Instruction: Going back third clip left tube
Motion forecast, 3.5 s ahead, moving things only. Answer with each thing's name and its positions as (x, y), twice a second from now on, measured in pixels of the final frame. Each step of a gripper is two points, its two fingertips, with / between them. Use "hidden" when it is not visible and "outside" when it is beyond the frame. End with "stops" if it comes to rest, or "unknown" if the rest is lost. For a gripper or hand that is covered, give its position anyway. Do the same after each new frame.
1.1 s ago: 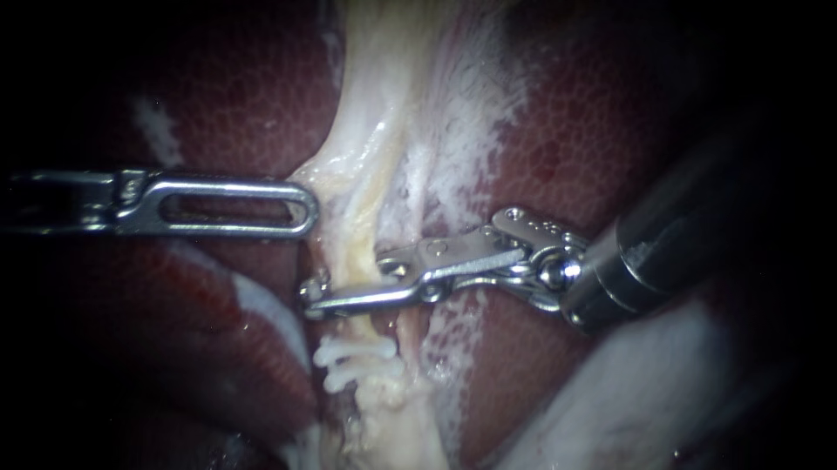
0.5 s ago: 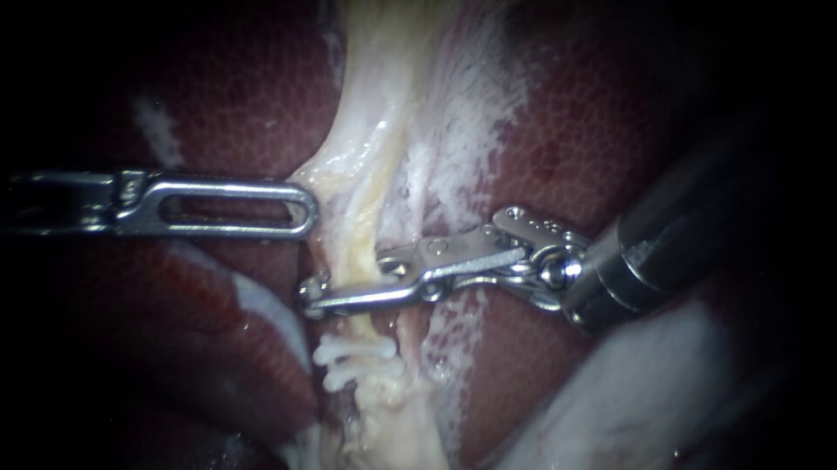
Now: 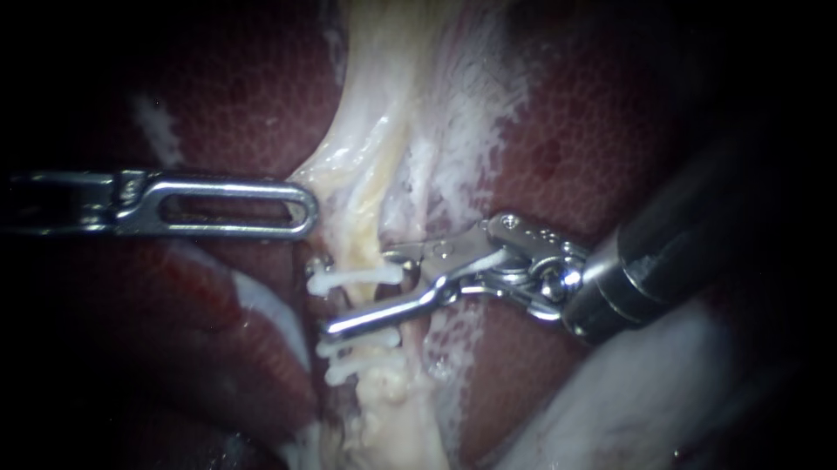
white surgical clip: (354, 277) (358, 272) (361, 274) (364, 277) (365, 277) (371, 276) (387, 275) (403, 274)
pale yellowish duct tissue: (362, 219) (362, 218) (363, 219) (364, 219) (365, 219) (370, 220) (383, 222) (396, 225)
left gripper: (318, 213)/(311, 206) (318, 213)/(311, 206) (317, 212)/(311, 206) (316, 211)/(310, 204) (316, 210)/(310, 204) (326, 212)/(319, 205) (349, 216)/(343, 210) (373, 221)/(366, 214)
right gripper: (311, 265)/(323, 332) (322, 253)/(337, 332) (360, 252)/(378, 334) (437, 240)/(455, 324) (495, 226)/(508, 313) (506, 227)/(523, 318) stops

